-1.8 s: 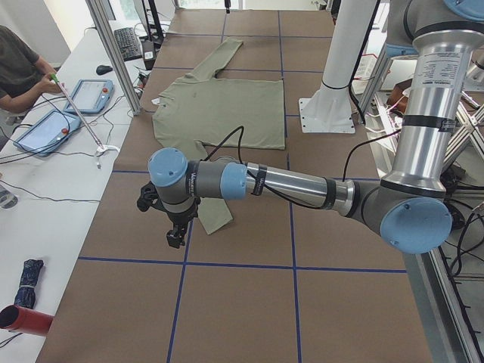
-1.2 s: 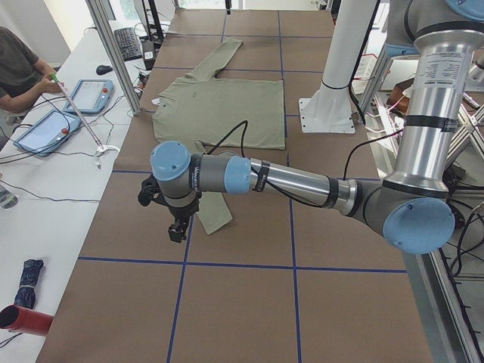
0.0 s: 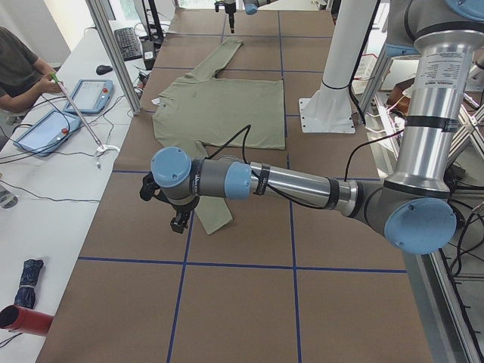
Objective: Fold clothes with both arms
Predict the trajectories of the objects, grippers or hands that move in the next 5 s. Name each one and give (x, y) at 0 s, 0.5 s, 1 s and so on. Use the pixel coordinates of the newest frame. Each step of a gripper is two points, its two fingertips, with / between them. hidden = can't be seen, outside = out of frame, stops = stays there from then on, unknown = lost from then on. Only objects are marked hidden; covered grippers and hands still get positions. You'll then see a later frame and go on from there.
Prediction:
robot's right gripper: (233, 37)/(233, 31) (230, 42)/(231, 36) (231, 43)/(232, 38) (232, 42)/(232, 40) (230, 39)/(230, 39) stops

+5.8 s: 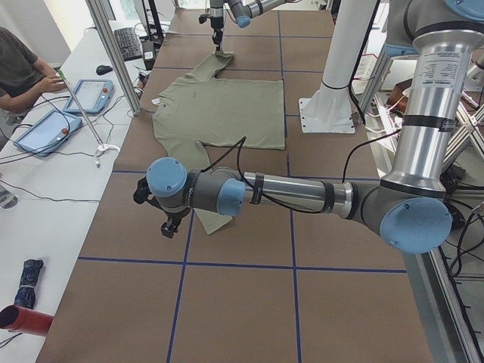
robot's left gripper: (175, 230)/(189, 205) (174, 229)/(189, 204) (174, 229)/(189, 204) (174, 226)/(189, 201) (187, 216)/(198, 193) (200, 229)/(207, 208) (204, 236)/(209, 218) (209, 236)/(213, 220) (210, 236)/(213, 223) (209, 223)/(209, 222) (204, 176)/(204, 176)
robot's right gripper: (219, 52)/(219, 52) (206, 79)/(207, 79) (204, 114)/(205, 113) (207, 128)/(209, 126) (202, 125)/(212, 121) (200, 109)/(210, 105) (202, 102)/(212, 99) (204, 84)/(214, 82) (205, 80)/(215, 79) (205, 80)/(215, 79) (208, 73)/(217, 71)

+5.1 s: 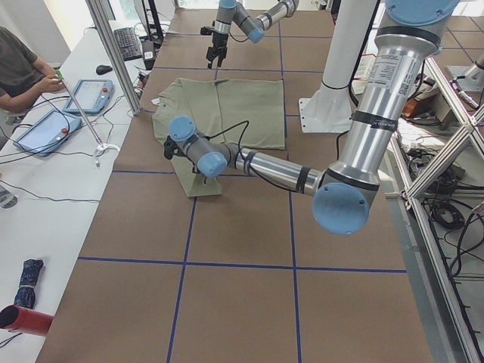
olive green long-sleeve shirt: (214, 122) (216, 117) (218, 113) stops
robot's left gripper: (204, 166)/(204, 166) (206, 98)/(206, 98) (214, 75)/(214, 74) (218, 73)/(218, 72) (222, 74)/(219, 59) (226, 86)/(224, 69) (229, 96)/(229, 79) stops
robot's right gripper: (210, 70)/(218, 68) (215, 48)/(222, 46) (218, 40)/(224, 38) (219, 40)/(225, 37) (221, 43)/(226, 40) (234, 63)/(241, 60) (263, 85)/(270, 80) (275, 87)/(282, 83) (278, 84)/(284, 79) stops

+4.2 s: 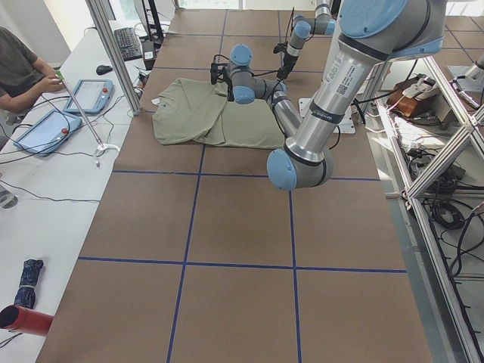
robot's left gripper: (229, 99)/(229, 82) (228, 99)/(229, 83) (229, 101)/(229, 84) (229, 102)/(229, 86) (250, 122)/(247, 106) (276, 144)/(272, 131) (283, 151)/(279, 139) (284, 150)/(281, 144) (286, 142)/(286, 142) (298, 130)/(298, 130) (287, 117)/(287, 116)
robot's right gripper: (278, 84)/(284, 80) (279, 84)/(284, 81) (280, 84)/(282, 83) (281, 83)/(281, 82) (281, 80)/(281, 80) (281, 79)/(282, 79) (281, 79)/(282, 79) (282, 79)/(282, 79) (282, 78)/(282, 78) (289, 68)/(290, 68) (281, 58)/(281, 58)

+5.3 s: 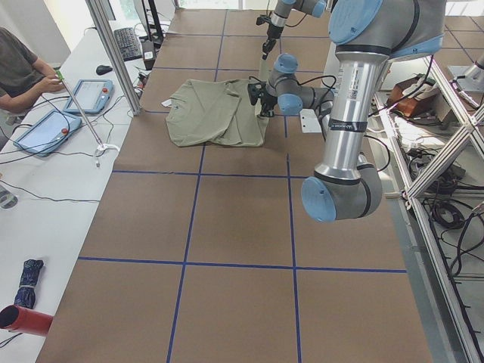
olive green long-sleeve shirt: (219, 110) (212, 111) (207, 112) (205, 112) (203, 112) (202, 113) (202, 113) (202, 113) (202, 113) (202, 113) (211, 109)
robot's left gripper: (261, 115)/(260, 115) (222, 117)/(222, 117) (197, 122)/(197, 122) (182, 131)/(182, 131) (172, 137)/(172, 137) (170, 139)/(170, 138) (170, 142)/(169, 134) (170, 139)/(169, 131) stops
robot's right gripper: (263, 60)/(263, 60) (232, 59)/(232, 59) (212, 62)/(212, 62) (197, 72)/(198, 72) (192, 74)/(193, 73) (190, 75)/(191, 75) (188, 76)/(192, 72) (211, 74)/(217, 70) (226, 81)/(233, 77) (229, 83)/(236, 80) (233, 83)/(234, 82)

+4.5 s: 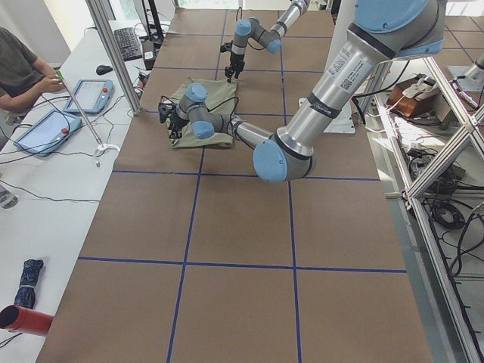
olive green long-sleeve shirt: (202, 113) (211, 108) (220, 104) (233, 100) (249, 96) (264, 92) (264, 92) (263, 92) (260, 94) (248, 98) (234, 104)
robot's left gripper: (171, 138)/(170, 130) (171, 136)/(170, 128) (181, 124)/(180, 116) (214, 109)/(211, 99) (238, 110)/(234, 101) (252, 119)/(247, 111) (253, 123)/(248, 116) (250, 125)/(247, 121) (241, 122)/(240, 122) (201, 120)/(201, 119) (173, 121)/(173, 121)
robot's right gripper: (229, 83)/(236, 80) (233, 83)/(234, 83) (247, 74)/(247, 74) (282, 66)/(282, 66) (312, 67)/(312, 66) (303, 69)/(310, 63) (281, 67)/(291, 62) (278, 70)/(287, 65) (276, 68)/(286, 64) (274, 67)/(284, 62) (270, 67)/(280, 63)

